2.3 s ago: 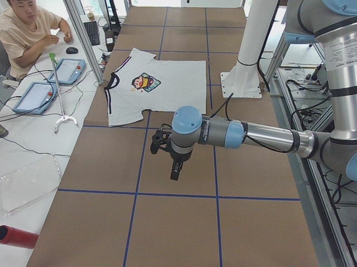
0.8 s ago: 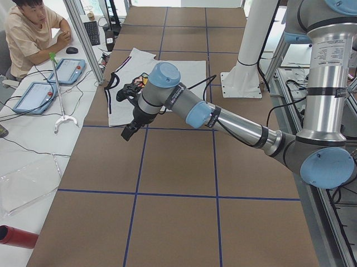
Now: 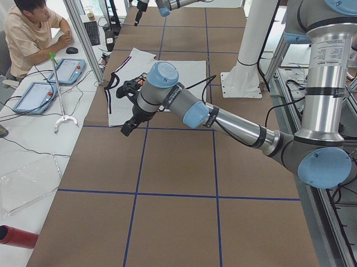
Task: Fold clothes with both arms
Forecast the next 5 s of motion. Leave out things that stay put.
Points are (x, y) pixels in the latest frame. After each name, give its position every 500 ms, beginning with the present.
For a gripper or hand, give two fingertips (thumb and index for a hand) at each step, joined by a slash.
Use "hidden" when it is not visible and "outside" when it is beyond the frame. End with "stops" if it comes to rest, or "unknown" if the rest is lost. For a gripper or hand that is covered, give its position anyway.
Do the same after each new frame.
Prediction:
human hand on the right: (65, 35)/(69, 42) (66, 35)/(70, 42) (67, 36)/(71, 42) (66, 35)/(70, 41) (65, 35)/(69, 41) (64, 35)/(69, 42) (62, 34)/(66, 39) (58, 31)/(61, 35) (60, 33)/(63, 37) (62, 35)/(66, 40) (63, 35)/(67, 40)
robot's right gripper: (136, 27)/(138, 25) (134, 45)/(136, 42) (136, 52)/(138, 48) (134, 52)/(136, 49) (134, 51)/(135, 50) (133, 50)/(133, 50) (129, 54)/(129, 53) (129, 56)/(129, 56) (127, 56)/(127, 56) (127, 57)/(127, 57) (126, 61)/(131, 56)

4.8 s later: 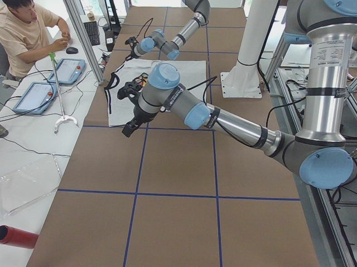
robot's left gripper: (128, 135)/(143, 122) (125, 129)/(139, 116) (125, 115)/(132, 101) (115, 116)/(116, 104) (109, 120)/(109, 112) (107, 123)/(108, 115) (113, 125)/(113, 118) (115, 125)/(115, 120) (114, 124)/(114, 123) (112, 120)/(112, 120) (113, 104)/(113, 104)
robot's right gripper: (128, 61)/(130, 59) (125, 53)/(130, 46) (133, 28)/(135, 23) (140, 19)/(142, 14) stops

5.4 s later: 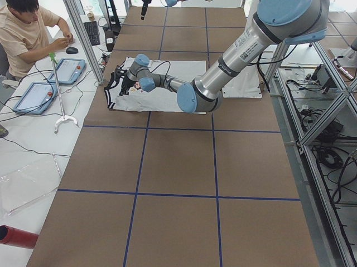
robot's left gripper: (121, 95)/(121, 95) (121, 94)/(121, 93) (122, 92)/(122, 90) (131, 89)/(132, 79) (153, 84)/(155, 72) (185, 89)/(184, 77) (199, 101)/(197, 92) (199, 111)/(197, 103) (200, 114)/(198, 105) (203, 114)/(201, 106) (204, 114)/(202, 107)
robot's right gripper: (143, 21)/(145, 16) (143, 22)/(145, 17) (144, 23)/(145, 18) (147, 26)/(149, 22) (168, 30)/(171, 27) (189, 40)/(194, 38) (198, 45)/(203, 44) stops

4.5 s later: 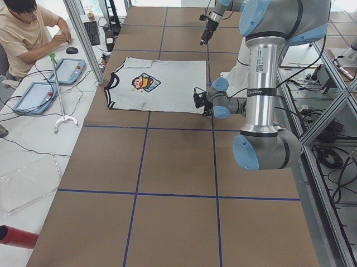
robot's left gripper: (203, 114)/(201, 106) (204, 114)/(202, 107) (204, 114)/(202, 107) (204, 114)/(203, 108) (204, 112)/(203, 110) (203, 109)/(203, 109) (204, 100)/(204, 100) (203, 95)/(203, 95) stops
robot's right gripper: (201, 46)/(205, 45) (201, 46)/(205, 45) (201, 46)/(205, 45) (201, 46)/(205, 45) (201, 47)/(205, 46) (201, 47)/(205, 46) (200, 49)/(205, 49) (202, 55)/(207, 55) (202, 61)/(207, 60) stops

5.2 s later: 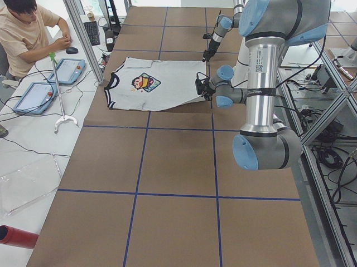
white printed T-shirt: (157, 84) (157, 84) (157, 83) (160, 81) (172, 77) (167, 81) (162, 83) (160, 84) (157, 84) stops
robot's left gripper: (202, 96)/(202, 96) (202, 95)/(202, 95) (202, 95)/(202, 95) (204, 91)/(204, 91) (214, 71)/(214, 71) (196, 71)/(196, 71) (169, 79)/(169, 79) (148, 88)/(148, 88) (137, 97)/(137, 97) (135, 100)/(135, 100) (133, 100)/(135, 96)
robot's right gripper: (203, 62)/(207, 62) (203, 63)/(206, 62) (204, 63)/(204, 63) (204, 53)/(204, 53) (208, 33)/(208, 33) (194, 37)/(194, 37) (172, 41)/(172, 41) (156, 50)/(156, 50) (151, 53)/(151, 53) (150, 56)/(150, 55) (147, 55)/(152, 51)

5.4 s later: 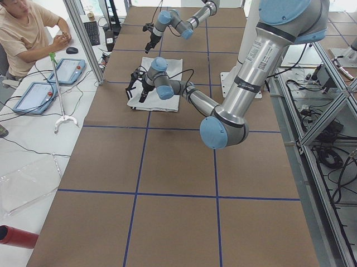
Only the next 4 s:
white printed T-shirt: (156, 85) (156, 85) (156, 85) (156, 85) (156, 85) (156, 85) (155, 85) (155, 86) (151, 91)
robot's left gripper: (141, 102)/(145, 92) (166, 109)/(168, 98) (174, 112)/(175, 102) (177, 110)/(177, 104) (177, 109)/(177, 107) (177, 111)/(177, 108) (177, 110)/(177, 108) (176, 110)/(176, 109) (160, 115)/(160, 115)

